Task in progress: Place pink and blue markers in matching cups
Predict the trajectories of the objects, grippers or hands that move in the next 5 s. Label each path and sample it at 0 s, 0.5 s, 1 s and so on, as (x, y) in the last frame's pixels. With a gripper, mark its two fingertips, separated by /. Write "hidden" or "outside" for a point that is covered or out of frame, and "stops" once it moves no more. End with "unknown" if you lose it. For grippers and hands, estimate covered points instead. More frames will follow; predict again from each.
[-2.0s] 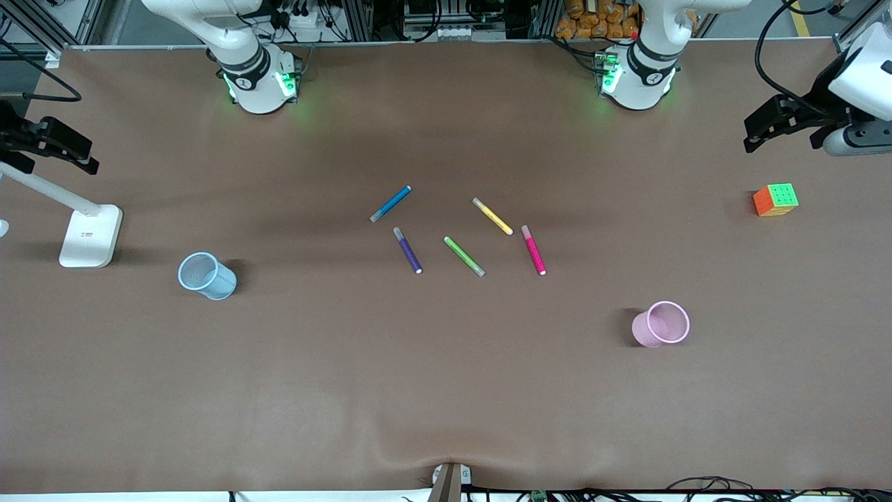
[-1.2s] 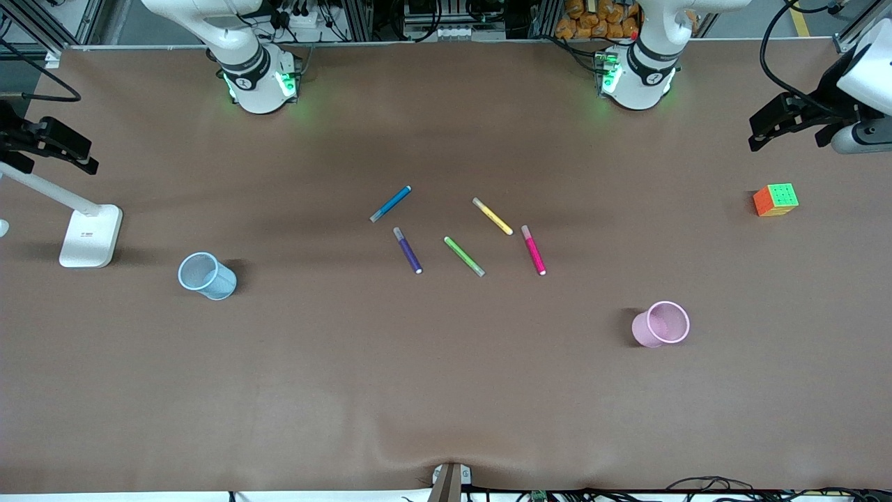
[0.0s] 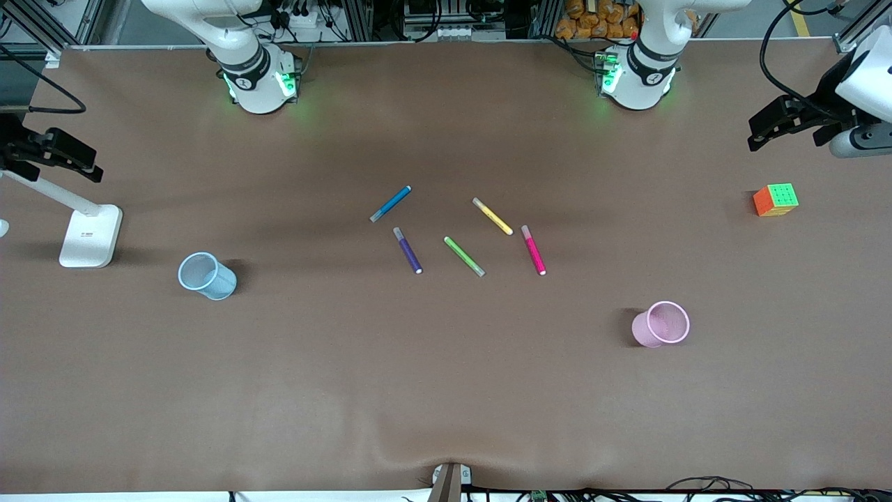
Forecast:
robot's left gripper: (754, 148)/(814, 143) (727, 148)/(786, 143) (648, 170)/(700, 160) (576, 196)/(619, 181) (544, 215)/(582, 198) (531, 229)/(566, 210) (523, 236)/(557, 221) (524, 238)/(555, 225) (519, 240)/(546, 227) (522, 241)/(543, 231) (528, 240)/(534, 237)
robot's right gripper: (40, 176)/(99, 177) (42, 180)/(100, 182) (75, 212)/(128, 214) (78, 217)/(131, 221) (116, 202)/(162, 217) (127, 213)/(169, 231) (175, 209)/(213, 235) (259, 200)/(288, 231) (328, 200)/(352, 229) (352, 196)/(371, 219) (360, 199)/(374, 215)

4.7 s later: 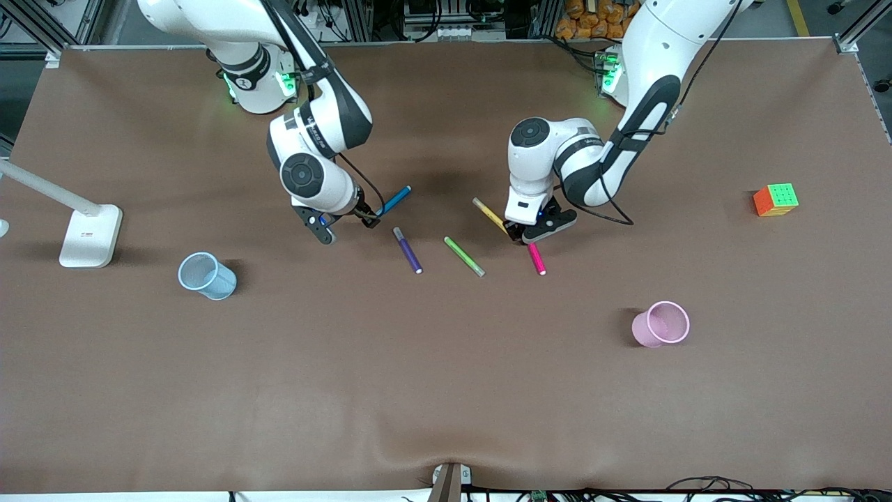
pink marker: (534, 250) (544, 259) (553, 268) (564, 278) (603, 280) (645, 281) (669, 286) (668, 293) (666, 300) (664, 304) (660, 318)
blue marker: (392, 204) (392, 204) (392, 204) (392, 204) (387, 207) (334, 233) (235, 269) (163, 288) (159, 291) (171, 289) (187, 284)
robot's left gripper: (523, 241)/(541, 233) (528, 241)/(533, 238) (539, 259)/(544, 256) (548, 262)/(555, 258) (587, 265)/(593, 262) (642, 268)/(649, 265) (667, 279)/(671, 274) (664, 286)/(665, 280) (663, 295)/(664, 289) (663, 299)/(664, 293) (664, 310)/(668, 284)
robot's right gripper: (354, 195)/(373, 216) (364, 201)/(378, 216) (371, 202)/(384, 217) (378, 206)/(386, 215) (379, 210)/(383, 214) (331, 241)/(335, 246) (224, 275)/(230, 280) (135, 293)/(142, 298) (141, 300)/(147, 305) (158, 295)/(164, 300) (174, 291)/(179, 296)

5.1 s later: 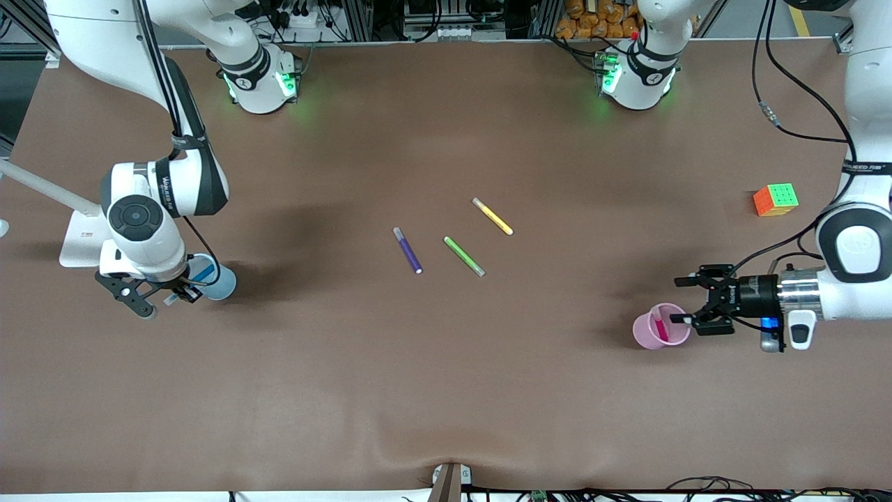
robot's left gripper: (671, 317)/(675, 284) (690, 316)/(695, 280) (700, 291)/(715, 260) (725, 232)/(759, 213) (755, 177)/(809, 170) (771, 152)/(827, 146) (762, 150)/(817, 145) (755, 144)/(815, 138) (758, 151)/(818, 145) (759, 150)/(819, 145) (762, 144)/(823, 138)
robot's right gripper: (175, 291)/(181, 295) (165, 284)/(185, 302) (117, 285)/(151, 312) (93, 292)/(130, 318) (64, 277)/(100, 302) (8, 251)/(50, 272) outside/(6, 220) outside/(22, 199) outside/(43, 192) (6, 186)/(60, 193) (48, 188)/(101, 195)

